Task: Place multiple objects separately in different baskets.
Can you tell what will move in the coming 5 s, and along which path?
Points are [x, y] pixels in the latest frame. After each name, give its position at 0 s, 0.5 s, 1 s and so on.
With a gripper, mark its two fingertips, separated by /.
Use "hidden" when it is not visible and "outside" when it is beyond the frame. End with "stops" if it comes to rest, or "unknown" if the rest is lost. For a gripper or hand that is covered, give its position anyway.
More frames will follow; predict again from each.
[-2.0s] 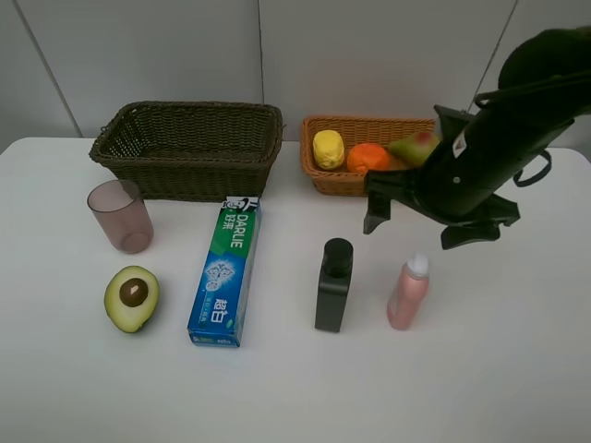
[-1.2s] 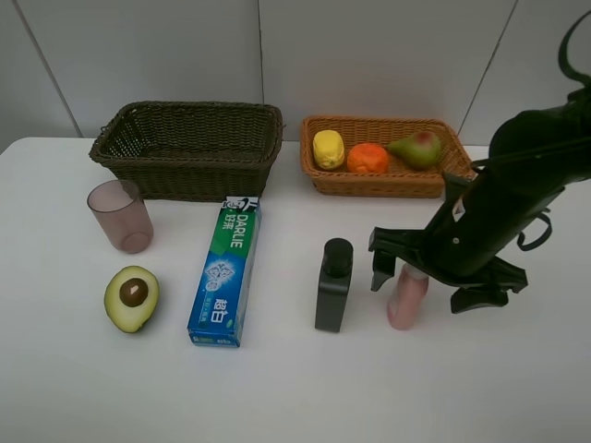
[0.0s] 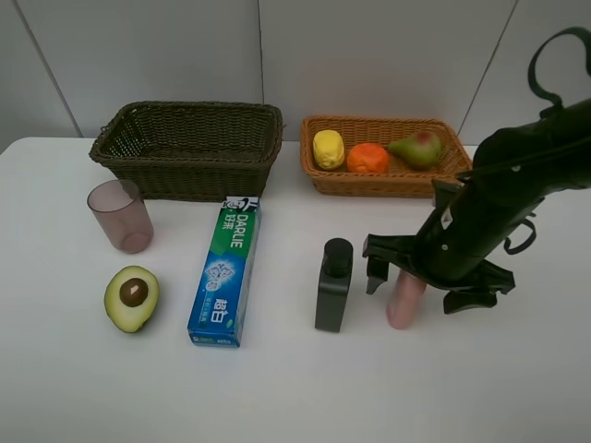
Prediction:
pink bottle with white cap: [408, 293] [408, 293] [415, 297] [414, 277] [414, 230] [381, 158] [315, 101] [274, 100] [250, 119] [241, 123] [242, 133]
black robot gripper: [368, 293]/[446, 313] [385, 290]/[442, 303] [400, 293]/[431, 299] [399, 274]/[432, 278] [398, 229]/[433, 230] [365, 156]/[402, 155] [302, 97]/[337, 97] [263, 96]/[294, 97] [239, 116]/[266, 117] [230, 121]/[257, 122] [226, 116]/[260, 120]

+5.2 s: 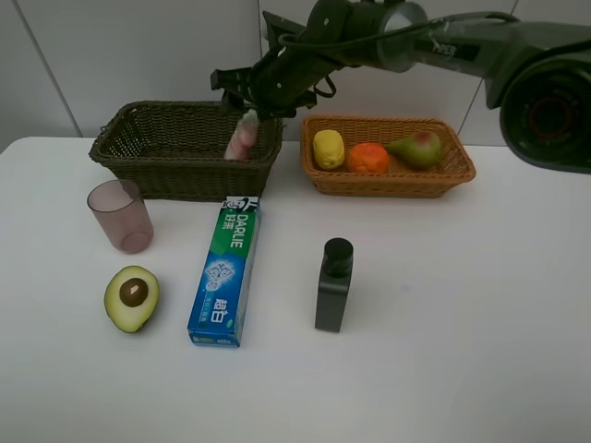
black robot gripper: [224, 113]/[261, 120] [219, 113]/[270, 121] [219, 107]/[277, 113] [229, 101]/[294, 101] [241, 110]/[319, 106] [244, 147]/[330, 145] [269, 204]/[355, 208] [291, 257]/[376, 267] [289, 284]/[372, 292] [291, 286]/[374, 292] [313, 288]/[355, 291]

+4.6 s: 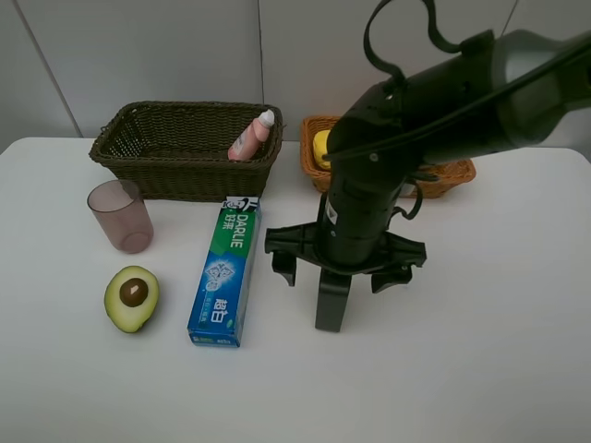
black rectangular bottle: [334, 285] [335, 286] [333, 279] [316, 237] [275, 157] [245, 110] [225, 94] [225, 113] [233, 108] [237, 124] [217, 149]
black robot gripper: [292, 286]/[374, 293] [315, 288]/[353, 291] [312, 281]/[351, 283] [295, 241]/[335, 240] [253, 158]/[295, 157] [224, 108]/[264, 109] [205, 92]/[242, 93] [208, 113]/[240, 112] [217, 109]/[248, 108] [221, 109]/[257, 110] [215, 109]/[273, 106]

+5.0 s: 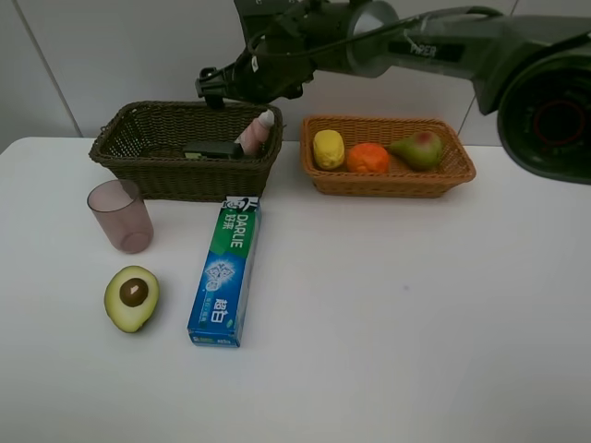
black robot gripper: [213, 109]/[275, 105] [215, 111]/[278, 105] [211, 105]/[277, 100] [213, 115]/[288, 114] [196, 145]/[284, 142] [203, 212]/[280, 200] [192, 242]/[268, 237] [188, 265]/[263, 263] [187, 276]/[261, 276] [185, 277]/[259, 279] [193, 277]/[257, 278]

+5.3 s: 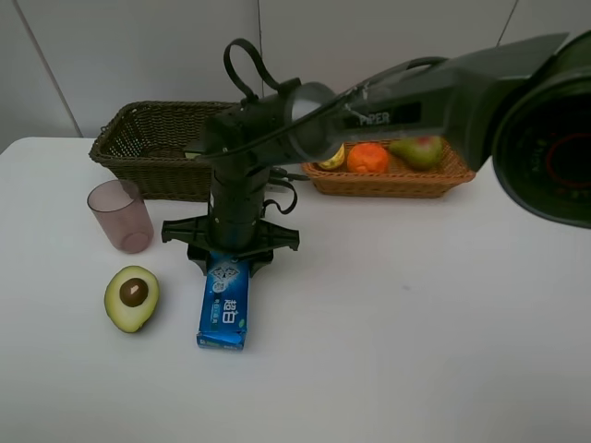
blue and green toothpaste box: [228, 272] [229, 271] [226, 250] [222, 228] [219, 207] [216, 138] [213, 69] [206, 63] [211, 67] [211, 82] [206, 108]
black robot gripper: [205, 275]/[251, 277] [206, 274]/[252, 276] [201, 255]/[251, 251] [197, 236]/[250, 227] [192, 217]/[249, 202] [192, 152]/[245, 134] [192, 87]/[240, 66] [191, 97]/[234, 73] [202, 105]/[239, 82] [207, 110]/[245, 86] [204, 111]/[253, 85]

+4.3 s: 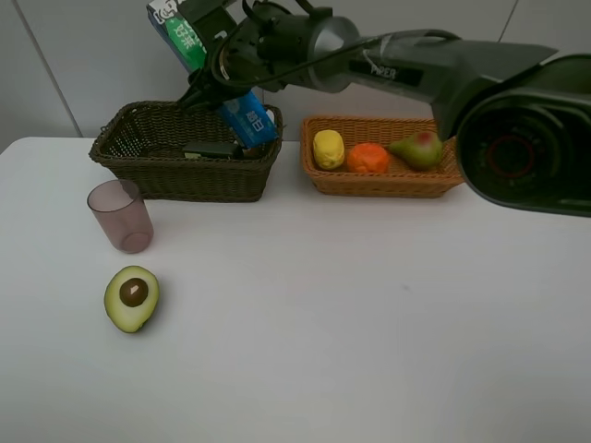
blue and green toothpaste box: [213, 72] [208, 99] [202, 126] [199, 145] stops
black robot gripper: [209, 109]/[243, 87] [205, 111]/[250, 86] [202, 112]/[257, 85] [197, 111]/[262, 81] [187, 103]/[259, 71] [178, 95]/[257, 61] [187, 82]/[272, 46] [216, 66]/[306, 26] [245, 49]/[340, 5] [356, 119]/[436, 113] [469, 216]/[553, 255]

